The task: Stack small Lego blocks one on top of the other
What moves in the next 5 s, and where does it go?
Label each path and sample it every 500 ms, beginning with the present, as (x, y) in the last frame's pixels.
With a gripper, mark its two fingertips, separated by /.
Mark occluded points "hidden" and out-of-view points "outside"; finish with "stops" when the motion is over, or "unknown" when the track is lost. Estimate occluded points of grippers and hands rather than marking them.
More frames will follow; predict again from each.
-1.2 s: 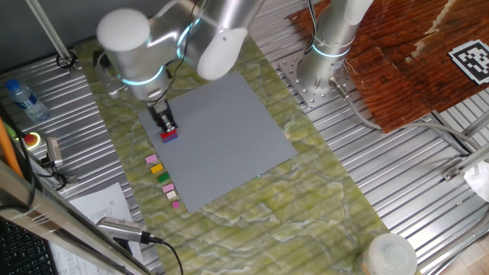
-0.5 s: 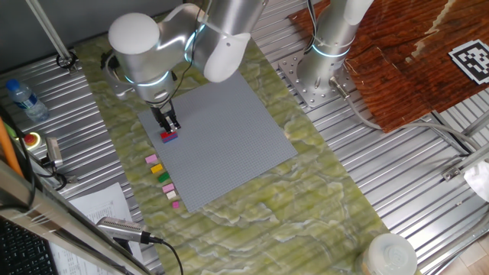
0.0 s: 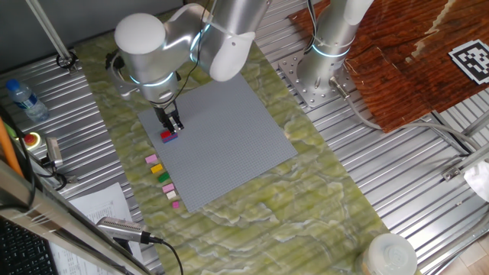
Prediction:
gripper: (172, 130)/(172, 130) (171, 130)/(171, 130) (169, 130)/(169, 130) (172, 130)/(172, 130) (176, 126)/(176, 126) (173, 129)/(173, 129) (172, 128)/(172, 128) (171, 129)/(171, 129) (167, 129)/(167, 129) (160, 131)/(160, 131) (160, 132)/(160, 132)

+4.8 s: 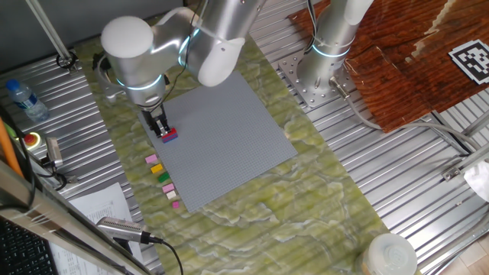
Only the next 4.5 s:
gripper: (160, 132)/(160, 132) (160, 134)/(160, 134) (161, 136)/(161, 136) (161, 135)/(161, 135) (164, 129)/(164, 129) (166, 128)/(166, 128) (173, 124)/(173, 124) (183, 118)/(183, 118) (185, 117)/(185, 117) (184, 114)/(184, 114)

